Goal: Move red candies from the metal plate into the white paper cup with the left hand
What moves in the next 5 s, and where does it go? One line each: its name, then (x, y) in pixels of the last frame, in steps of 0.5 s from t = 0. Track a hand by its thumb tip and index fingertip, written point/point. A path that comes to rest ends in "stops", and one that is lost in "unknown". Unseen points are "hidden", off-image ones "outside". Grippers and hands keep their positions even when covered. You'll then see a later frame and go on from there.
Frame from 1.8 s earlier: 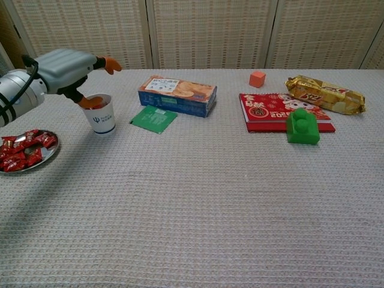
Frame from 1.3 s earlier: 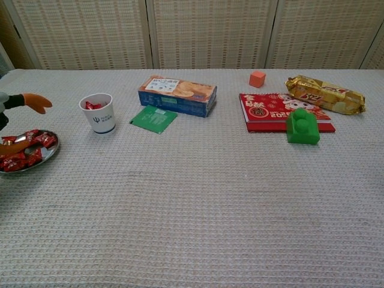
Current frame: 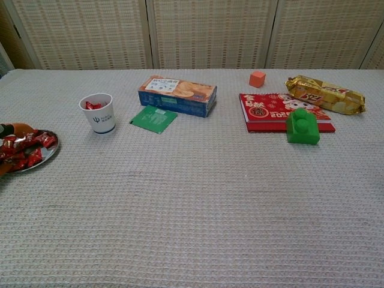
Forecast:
red wrapped candy: (17, 157) (23, 158) (25, 157) (25, 155) (24, 155) (23, 151) (22, 141) (59, 98) (98, 100) (102, 102) (103, 103)
left robot hand: (12, 165)/(34, 132) (17, 163)/(38, 133) (20, 162)/(37, 145) (26, 161)/(29, 150) (28, 159)/(27, 152) (26, 154)/(25, 148) (21, 145)/(26, 137) (57, 100)/(62, 92) (96, 103)/(100, 95) (97, 102)/(109, 80) (60, 120)/(81, 85)

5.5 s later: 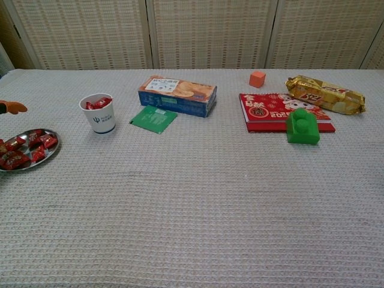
red wrapped candy: (1, 148) (1, 148) (1, 149) (2, 150) (4, 151) (7, 149) (22, 133) (73, 97) (98, 98) stops
red wrapped candy: (14, 160) (14, 160) (14, 160) (16, 160) (18, 160) (19, 161) stops
left robot hand: (0, 150)/(27, 110) (0, 160)/(4, 133) (0, 160)/(5, 139) (0, 157)/(2, 145) (0, 155)/(5, 147) (1, 151)/(6, 145) (15, 134)/(18, 127) (67, 98)/(71, 92) (93, 100)/(99, 94) (99, 97)/(110, 83) (67, 117)/(86, 95)

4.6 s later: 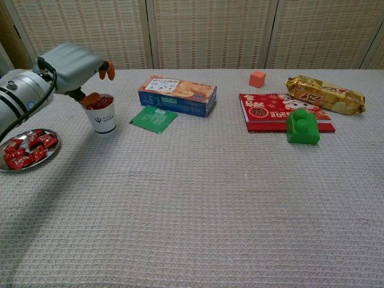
red wrapped candy: (21, 163) (21, 163) (22, 162) (24, 162) (24, 160) (22, 160) (18, 158) (13, 157) (9, 157) (7, 156) (11, 143)
left robot hand: (99, 95)/(112, 80) (59, 123)/(80, 99) (19, 162)/(42, 139) (17, 168)/(34, 151) (18, 165)/(26, 156) (17, 164)/(21, 158) (17, 163)/(23, 155) (18, 161)/(29, 149) (9, 162)/(16, 154) (10, 160)/(8, 155) (16, 145)/(14, 141)

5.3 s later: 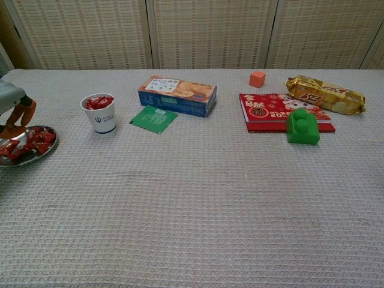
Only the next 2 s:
red wrapped candy: (104, 103) (104, 103) (105, 104) (113, 103) (105, 104)
red wrapped candy: (98, 101) (98, 101) (99, 102) (107, 101) (99, 102)
red wrapped candy: (19, 129) (86, 94) (101, 96) (109, 91) (105, 96)
left robot hand: (26, 129)/(23, 125) (93, 94)/(91, 91) (107, 97)/(105, 93) (113, 94)/(121, 85) (105, 85)/(114, 73)

